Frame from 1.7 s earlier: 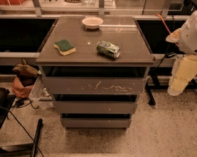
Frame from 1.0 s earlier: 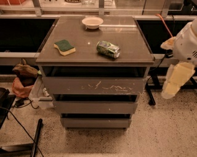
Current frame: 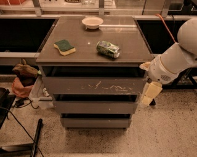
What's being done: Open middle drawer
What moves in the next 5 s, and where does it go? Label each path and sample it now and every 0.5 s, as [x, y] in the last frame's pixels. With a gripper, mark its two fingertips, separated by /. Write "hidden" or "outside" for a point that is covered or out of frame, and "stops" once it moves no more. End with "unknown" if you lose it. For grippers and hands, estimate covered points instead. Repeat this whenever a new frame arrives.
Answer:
robot gripper: [140, 67]/[143, 106] [130, 82]/[131, 121] [119, 94]/[121, 131] [112, 102]/[113, 136] [111, 102]/[110, 134] [112, 102]/[106, 129] [112, 102]/[104, 127] [112, 102]/[103, 126] [111, 101]/[102, 126] [110, 100]/[100, 125] [108, 97]/[97, 122]

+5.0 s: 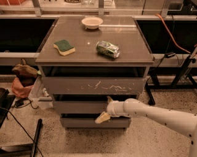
robot gripper: [108, 97]/[97, 122] [106, 96]/[95, 121] [104, 96]/[94, 120] [102, 96]/[93, 120] [102, 97]/[94, 122] [103, 99]/[95, 125] [104, 100]/[95, 126] [104, 100]/[95, 127] [104, 101]/[95, 127] [104, 101]/[95, 127] [103, 102]/[94, 129]

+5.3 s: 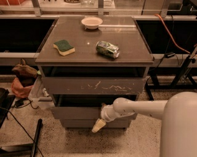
gray middle drawer: [95, 108] [95, 108] [95, 109] [95, 110] [95, 110] [95, 110] [95, 111] [95, 111] [95, 112] stops
robot gripper: [102, 104]/[94, 131] [102, 105]/[93, 132] [102, 107]/[93, 135] [102, 109]/[93, 138] [102, 109]/[93, 139] [101, 109]/[92, 139] [101, 110]/[92, 140] [100, 111]/[91, 141] [99, 112]/[90, 142] [97, 113]/[89, 142] [96, 114]/[88, 145]

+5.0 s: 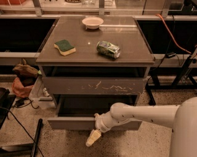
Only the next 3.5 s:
robot gripper: [96, 114]/[88, 145] [96, 116]/[87, 147] [95, 118]/[87, 149] [95, 122]/[87, 151] [96, 129]/[88, 153] [96, 136]/[89, 156] [97, 139]/[90, 156] [101, 136]/[92, 156]

